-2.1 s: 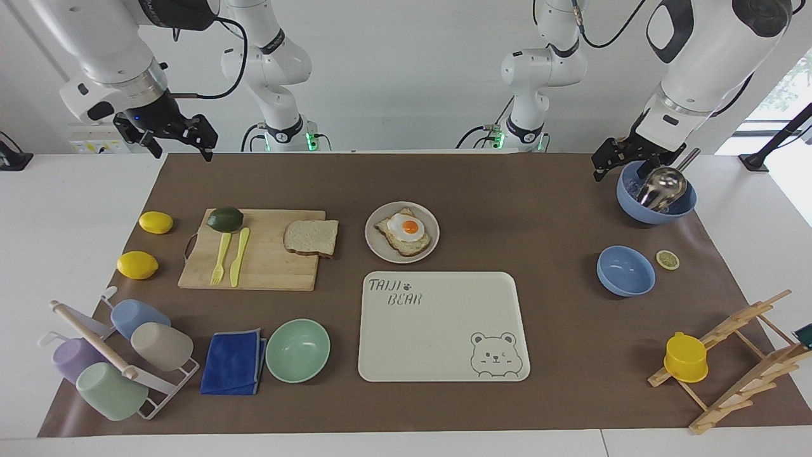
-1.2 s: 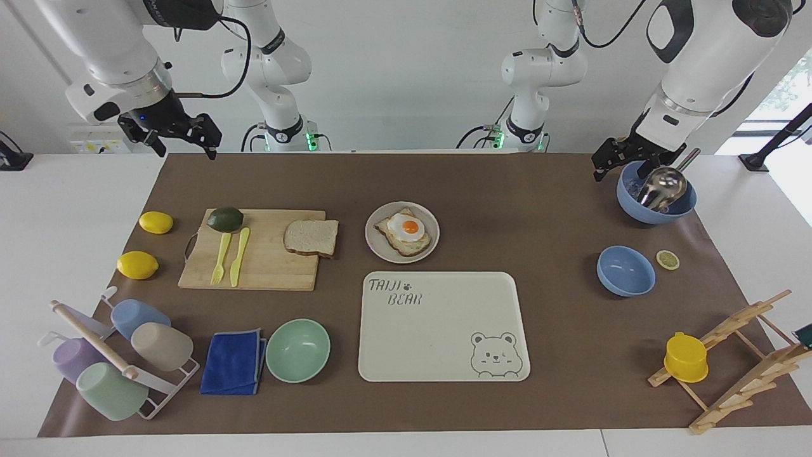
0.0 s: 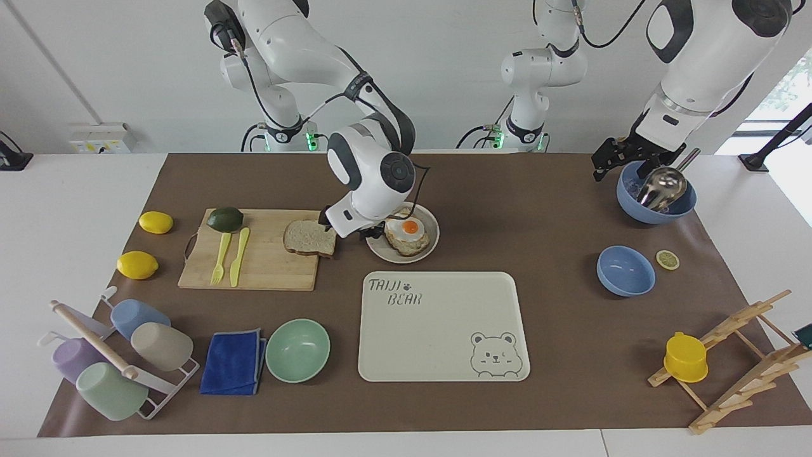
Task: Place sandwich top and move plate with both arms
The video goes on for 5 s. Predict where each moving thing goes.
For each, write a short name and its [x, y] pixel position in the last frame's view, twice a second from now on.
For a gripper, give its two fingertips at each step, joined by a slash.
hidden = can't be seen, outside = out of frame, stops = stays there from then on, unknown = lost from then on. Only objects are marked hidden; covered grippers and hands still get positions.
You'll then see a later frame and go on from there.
plain bread slice: [311, 237] [311, 237] [311, 237] [310, 237] [312, 237] [342, 232] [384, 229] [396, 231] stops
robot's left gripper: [600, 177]/[641, 174] [600, 177]/[641, 174] [600, 177]/[641, 174] [600, 177]/[641, 174] [600, 177]/[641, 174] [600, 177]/[641, 174] [600, 177]/[641, 174] [600, 177]/[641, 174] [599, 177]/[640, 174] [575, 175]/[616, 174] [509, 185]/[546, 184]
robot's right gripper: [327, 228]/[359, 237] [324, 235]/[341, 240] [322, 233]/[339, 238] [321, 231]/[337, 236] [328, 231]/[332, 232] [357, 217]/[359, 217] [409, 210]/[412, 210] [412, 216]/[420, 216] [376, 207]/[411, 209] [275, 170]/[318, 174] [190, 170]/[233, 177]

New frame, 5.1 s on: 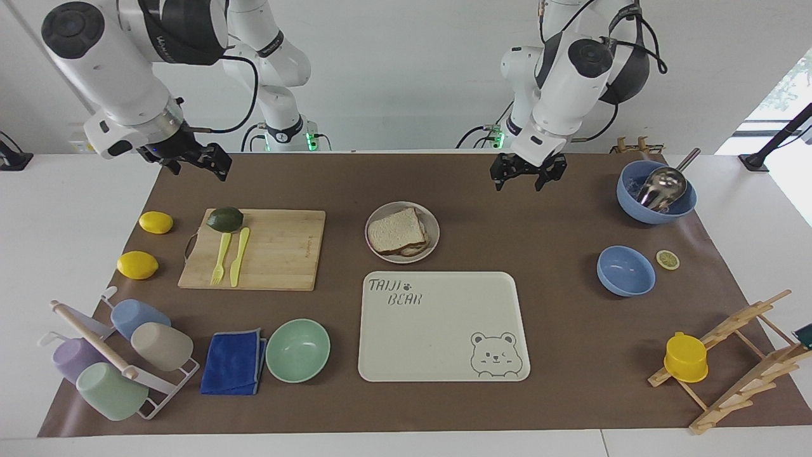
plain bread slice: [396, 231] [396, 231] [396, 231] [396, 231] [396, 231] [398, 233] [401, 235] [429, 249] [445, 297] [447, 325] [440, 324]
round beige plate: [402, 232] [402, 232] [402, 232] [402, 232] [402, 232] [405, 234] [407, 236] [435, 249] [450, 296] [452, 324] [445, 322]
bread slice with fried egg: [403, 232] [403, 232] [403, 232] [403, 232] [403, 232] [406, 234] [409, 236] [436, 250] [452, 297] [454, 325] [447, 324]
robot's left gripper: [500, 187]/[537, 187] [433, 214]/[466, 213] [429, 227]/[458, 227] [430, 228]/[454, 229] [430, 229]/[446, 229] [435, 228]/[437, 228] [440, 231]/[442, 231] [473, 241]/[474, 241] [489, 285]/[490, 285] [488, 312]/[490, 312] [483, 312]/[485, 311]
robot's right gripper: [182, 171]/[225, 177] [170, 171]/[215, 172] [194, 165]/[240, 164] [182, 159]/[228, 159] [178, 162]/[225, 164] [158, 163]/[204, 166] stops

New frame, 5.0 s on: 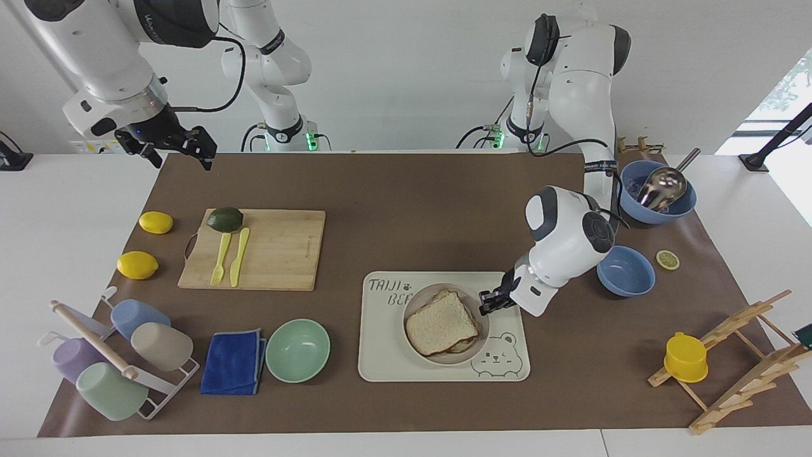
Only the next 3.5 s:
robot's left gripper: [483, 312]/[485, 311] [481, 310]/[508, 306] [533, 281]/[565, 277] [585, 218]/[622, 213] [599, 165]/[638, 159] [586, 162]/[625, 159] [593, 160]/[632, 157] [590, 168]/[630, 165]

